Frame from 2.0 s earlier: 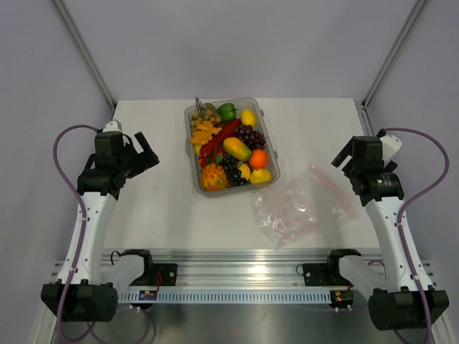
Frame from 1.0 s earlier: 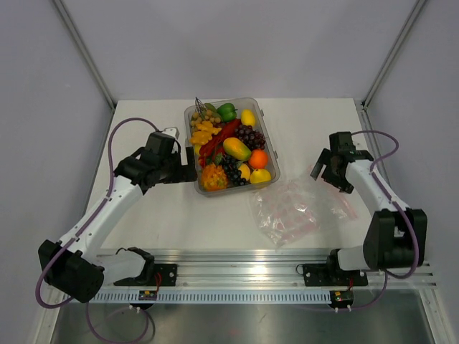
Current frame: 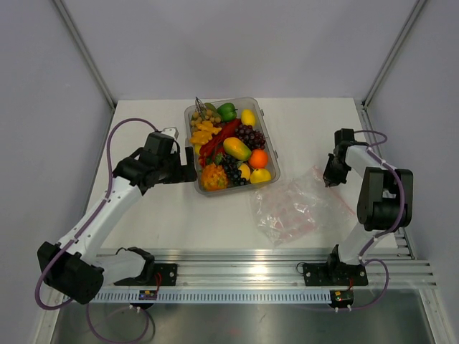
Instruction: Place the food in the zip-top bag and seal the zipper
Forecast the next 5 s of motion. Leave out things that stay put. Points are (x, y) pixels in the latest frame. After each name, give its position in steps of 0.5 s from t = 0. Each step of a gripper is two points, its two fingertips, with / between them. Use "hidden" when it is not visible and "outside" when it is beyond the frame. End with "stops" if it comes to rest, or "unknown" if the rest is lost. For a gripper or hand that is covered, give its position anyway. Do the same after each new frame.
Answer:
clear zip-top bag: (301, 206) (334, 163) (343, 146) (330, 160) (329, 169) (328, 170) (329, 170) (331, 172) (324, 173) (317, 181) (313, 188)
robot's left gripper: (171, 178)/(196, 176) (170, 157)/(196, 156) (176, 149)/(201, 148) (175, 152)/(201, 151) (176, 160)/(201, 159) (174, 162)/(200, 161) (174, 167)/(199, 166) (174, 167)/(199, 166) (217, 173)/(238, 176) (256, 177)/(276, 179) (281, 178)/(289, 179)
robot's right gripper: (328, 186)/(328, 186) (363, 157)/(363, 157) (344, 134)/(344, 134) (276, 145)/(292, 144) (304, 182)/(321, 182) (298, 191)/(314, 189) (300, 189)/(312, 187) (305, 187)/(305, 187) (302, 174)/(302, 174) (295, 176)/(295, 176) (296, 180)/(296, 180)

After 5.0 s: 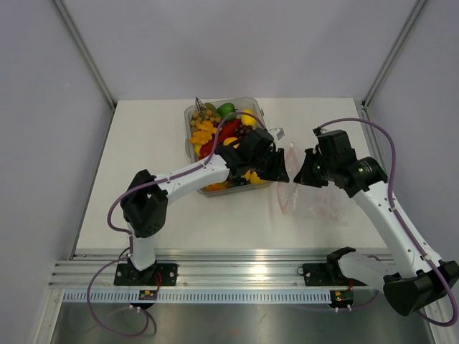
clear zip-top bag: (313, 188) (310, 187) (306, 185) (307, 184) (304, 183) (300, 184) (294, 176) (294, 176) (299, 178) (309, 177) (311, 176)
robot's left gripper: (282, 179)/(288, 180) (276, 176)/(276, 176) (273, 176)/(273, 176) (275, 177)/(275, 177) (275, 178)/(275, 178) (273, 179)/(273, 179) (271, 168)/(271, 168) (272, 169)/(272, 169) (268, 171)/(270, 172) (228, 149)/(249, 149) (219, 145)/(239, 139)
robot's right gripper: (296, 180)/(296, 180) (304, 177)/(304, 177) (306, 176)/(310, 177) (302, 173)/(312, 175) (298, 173)/(305, 174) (308, 177)/(308, 177) (305, 171)/(311, 173) (291, 168)/(307, 172) (300, 177)/(300, 177) (313, 168)/(313, 168) (310, 169)/(310, 169)

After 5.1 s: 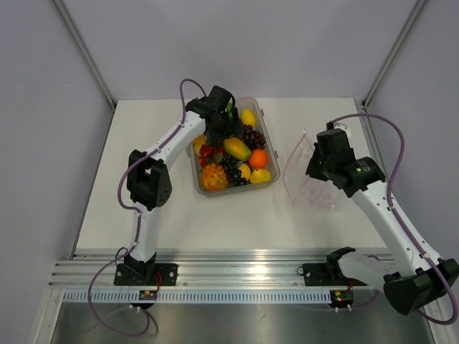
clear zip-top bag: (311, 176) (309, 176) (308, 176) (302, 176) (292, 176) (286, 177) (280, 179) (276, 178) (278, 173) (286, 164) (290, 160)
yellow-green mango: (237, 149) (236, 150) (233, 151) (228, 146) (230, 142) (241, 148) (245, 157) (256, 172) (272, 180) (288, 178) (295, 177)
robot's left gripper: (219, 145)/(240, 139) (220, 148)/(239, 141) (223, 149)/(238, 143) (213, 136)/(229, 131) (215, 134)/(232, 131) (230, 137)/(248, 135) (234, 146)/(251, 146) (238, 152)/(259, 152) (226, 134)/(252, 135) (214, 133)/(237, 130) (230, 135)/(251, 129)
robot's right gripper: (310, 169)/(310, 169) (308, 170)/(308, 170) (306, 170)/(306, 170) (301, 171)/(301, 171) (278, 161)/(278, 161) (267, 161)/(267, 161) (262, 161)/(262, 161) (259, 160)/(259, 160) (262, 160)/(262, 160) (292, 154)/(292, 154) (292, 157)/(292, 157)

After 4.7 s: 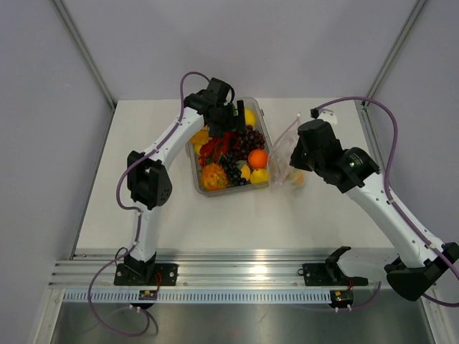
clear zip-top bag: (291, 159) (288, 161) (287, 161) (285, 164) (286, 168) (282, 168) (281, 168) (279, 166) (274, 166) (271, 170) (269, 175)
yellow-green mango: (296, 177) (294, 177) (294, 177) (297, 175) (305, 173) (306, 176) (305, 176) (299, 178) (291, 184) (287, 194) (280, 201)
red grape bunch: (250, 137) (250, 138) (249, 137) (247, 132) (243, 124) (246, 137) (253, 143) (260, 151) (259, 149) (255, 151) (252, 153)
robot's left gripper: (225, 137)/(246, 132) (234, 137)/(253, 130) (241, 139)/(245, 137) (241, 125)/(243, 124) (231, 114)/(234, 113) (238, 134)/(240, 134) (250, 132)/(252, 132) (259, 142)/(260, 141) (260, 143)/(261, 142) (256, 147)/(257, 145) (251, 146)/(253, 145)
robot's right gripper: (294, 156)/(294, 156) (291, 158)/(291, 158) (289, 158)/(289, 158) (286, 162)/(286, 162) (279, 164)/(279, 164) (269, 158)/(269, 158) (266, 160)/(266, 160) (267, 156)/(267, 156) (268, 154)/(268, 154) (266, 153)/(266, 153) (259, 152)/(259, 152)

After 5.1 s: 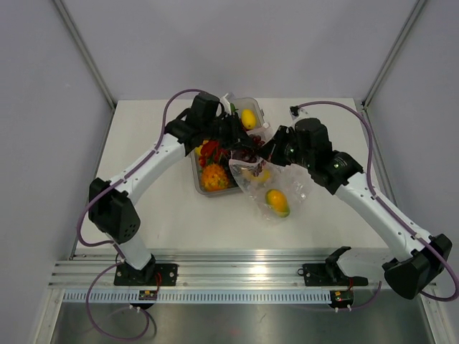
clear zip-top bag: (269, 177) (269, 181) (267, 180) (267, 177) (296, 166) (305, 183) (302, 185) (298, 185) (295, 185) (291, 184) (286, 183)
yellow-green mango: (278, 203) (289, 205) (278, 210) (278, 212) (306, 198) (324, 202) (323, 205) (321, 205) (318, 205) (314, 205) (309, 205)
red grape bunch: (251, 153) (261, 182) (263, 183) (270, 190) (300, 175) (307, 188) (306, 191) (304, 191) (303, 192) (300, 192) (296, 191)
black grape bunch: (232, 171) (232, 171) (232, 171) (232, 171) (232, 171) (232, 171) (233, 171) (233, 171) (232, 164) (233, 152) (251, 155)
robot's left gripper: (252, 146)/(254, 145) (239, 143)/(257, 142) (217, 159)/(236, 157) (238, 163)/(238, 163) (272, 148)/(272, 148) (253, 159)/(271, 162) (222, 160)/(237, 158) (225, 166)/(239, 165) (230, 162)/(233, 162) (225, 135)/(227, 135) (252, 143)/(255, 143)
robot's right gripper: (257, 152)/(257, 152) (258, 151)/(258, 151) (259, 150)/(259, 150) (272, 153)/(272, 153) (321, 141)/(321, 141) (314, 167)/(314, 167) (304, 164)/(304, 164) (301, 163)/(301, 163) (300, 163)/(300, 163) (288, 160)/(288, 160) (282, 159)/(282, 159)

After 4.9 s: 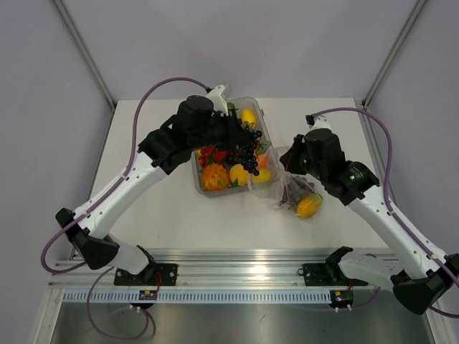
clear zip-top bag: (286, 183) (282, 183) (277, 183) stops
yellow-green mango: (309, 205) (303, 207) (293, 209) (295, 208) stops
red grape bunch: (296, 191) (292, 192) (284, 193) stops
black grape bunch: (248, 152) (265, 173) (268, 190) stops
robot's left gripper: (250, 141)/(252, 141) (269, 161)/(272, 161) (250, 156)/(271, 160) (220, 144)/(240, 145) (209, 161)/(229, 165) (206, 168)/(229, 173) (205, 169)/(225, 172) (201, 162)/(222, 164) (206, 151)/(217, 151) (199, 152)/(225, 154) (198, 163)/(223, 167)

